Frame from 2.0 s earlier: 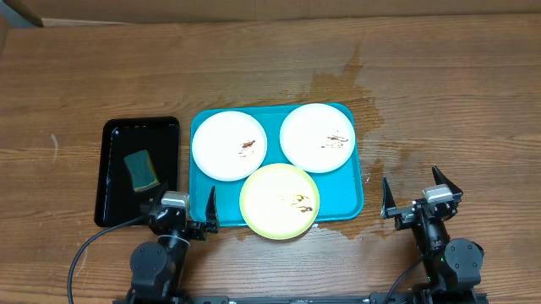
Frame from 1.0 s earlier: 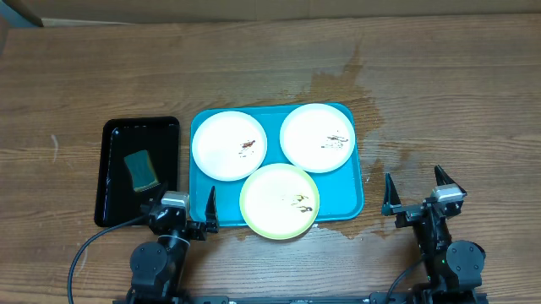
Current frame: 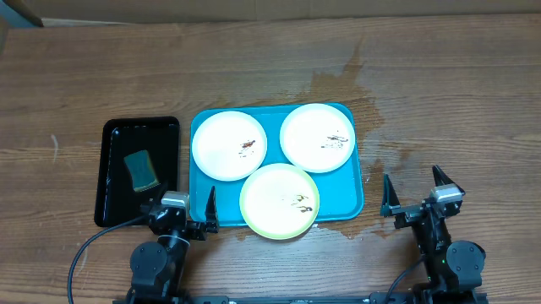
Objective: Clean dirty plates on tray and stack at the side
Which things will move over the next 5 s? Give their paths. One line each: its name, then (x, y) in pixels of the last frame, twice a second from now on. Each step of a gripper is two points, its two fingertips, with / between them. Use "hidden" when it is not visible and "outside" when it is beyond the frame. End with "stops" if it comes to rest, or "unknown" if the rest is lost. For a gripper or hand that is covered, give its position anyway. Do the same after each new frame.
robot's left gripper: (167, 182)/(212, 187) (167, 182)/(212, 188) (167, 182)/(212, 188) (146, 176)/(198, 182) (145, 119)/(201, 127) (128, 137)/(144, 133) (99, 150)/(136, 136) (91, 149)/(132, 130) (120, 152)/(138, 144) (165, 151)/(166, 151) (158, 151)/(190, 143)
robot's right gripper: (387, 175)/(433, 166) (409, 161)/(465, 148) (385, 121)/(433, 112) (380, 117)/(417, 117) (360, 126)/(390, 127) (297, 138)/(313, 136) (253, 146)/(269, 141) (220, 163)/(249, 147) (221, 153)/(246, 139) (322, 94)/(359, 98) (288, 114)/(310, 112)

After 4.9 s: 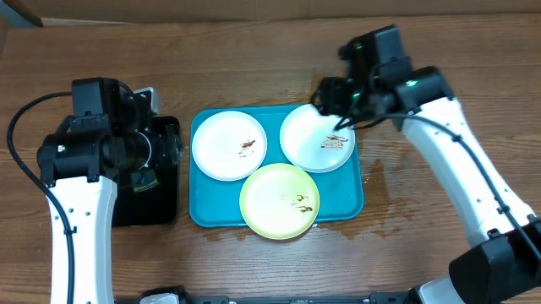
white plate: (229, 146) (229, 146) (229, 146) (229, 146) (232, 138) (248, 127) (259, 129) (241, 141) (237, 144) stops
robot's left gripper: (166, 148)/(183, 144) (155, 158)/(190, 148) stops
robot's right gripper: (307, 105)/(330, 106) (242, 138)/(260, 132) (238, 119)/(253, 112) (249, 118)/(261, 113) (260, 126)/(261, 126) (290, 122)/(290, 122) (288, 161)/(288, 161) (275, 107)/(309, 106) (262, 109)/(280, 91) (252, 123)/(258, 115) (252, 120)/(258, 112)

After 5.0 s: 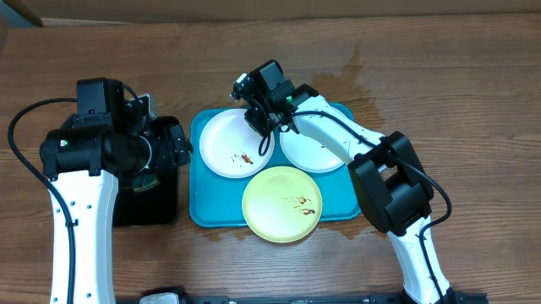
white plate: (237, 144) (238, 144) (245, 145) (255, 147) (265, 149) (245, 153) (231, 154) (229, 150) stops
robot's left gripper: (154, 160)/(191, 148) (154, 160)/(191, 148) (154, 160)/(191, 147) (153, 161)/(192, 148) (153, 163)/(192, 150) (154, 163)/(192, 150) (154, 164)/(192, 150) (154, 165)/(192, 152) (150, 166)/(189, 153) (132, 179)/(173, 158) (133, 190)/(160, 174)
robot's right gripper: (252, 120)/(258, 112) (262, 121)/(264, 118) (260, 103)/(260, 103) (320, 127)/(320, 127) (296, 171)/(296, 171) (286, 171)/(318, 186) (280, 135)/(303, 141) (259, 144)/(279, 148) (255, 150)/(268, 153) (262, 154)/(265, 154) (262, 153)/(265, 154)

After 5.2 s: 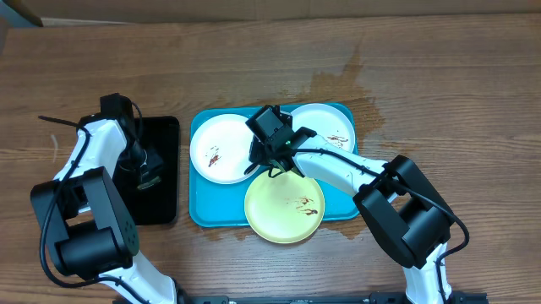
green and yellow sponge: (144, 171) (145, 158) (145, 151) (145, 148) (145, 148) (147, 151) (150, 160) (151, 169) (151, 170) (136, 145) (137, 140)
robot's left gripper: (138, 183)/(156, 174) (141, 167)/(155, 162) (124, 153)/(160, 140) (140, 133)/(140, 133) (140, 132)/(140, 132) (127, 140)/(158, 131) (141, 165)/(161, 160) (136, 165)/(164, 159) (153, 162)/(154, 162) (134, 131)/(134, 131) (140, 132)/(141, 132)
robot's right gripper: (261, 153)/(265, 154) (261, 153)/(265, 154) (259, 152)/(266, 153) (258, 151)/(266, 153) (258, 151)/(266, 153) (258, 151)/(266, 153) (258, 151)/(265, 152) (257, 150)/(265, 152) (256, 150)/(266, 152) (260, 149)/(261, 149) (251, 145)/(269, 146)

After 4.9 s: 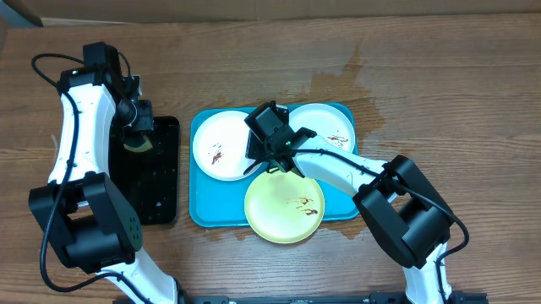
green and yellow sponge: (137, 140) (141, 140) (139, 139) (183, 146) (197, 147) (211, 147) (210, 150) (212, 156) (218, 160) (233, 160) (230, 157)
robot's left gripper: (140, 132)/(141, 132) (145, 131)/(146, 131) (144, 128)/(145, 128) (188, 132)/(188, 132) (217, 130)/(217, 130) (215, 137)/(215, 138) (214, 145)/(214, 145) (217, 157)/(218, 157) (222, 160)/(223, 160) (243, 164)/(243, 164) (238, 157)/(238, 157)
robot's right gripper: (251, 144)/(269, 147) (262, 143)/(263, 143) stops

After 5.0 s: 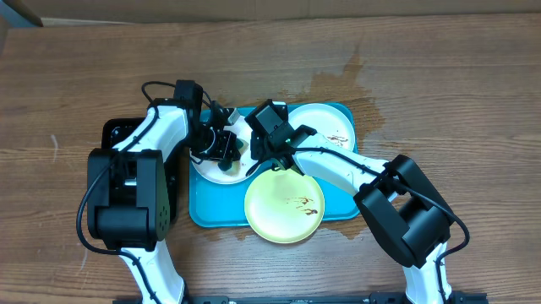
green and yellow sponge: (230, 157) (216, 146) (213, 148) (217, 150) (232, 158) (221, 148) (209, 147) (220, 158) (234, 163) (215, 152) (202, 141)
robot's left gripper: (238, 157)/(238, 157) (223, 144)/(223, 144) (217, 143)/(217, 143) (220, 145)/(220, 145) (241, 154)/(241, 154) (215, 152)/(215, 152) (201, 142)/(201, 142) (223, 159)/(224, 159) (240, 163)/(241, 163) (213, 151)/(213, 151) (204, 125)/(204, 125)

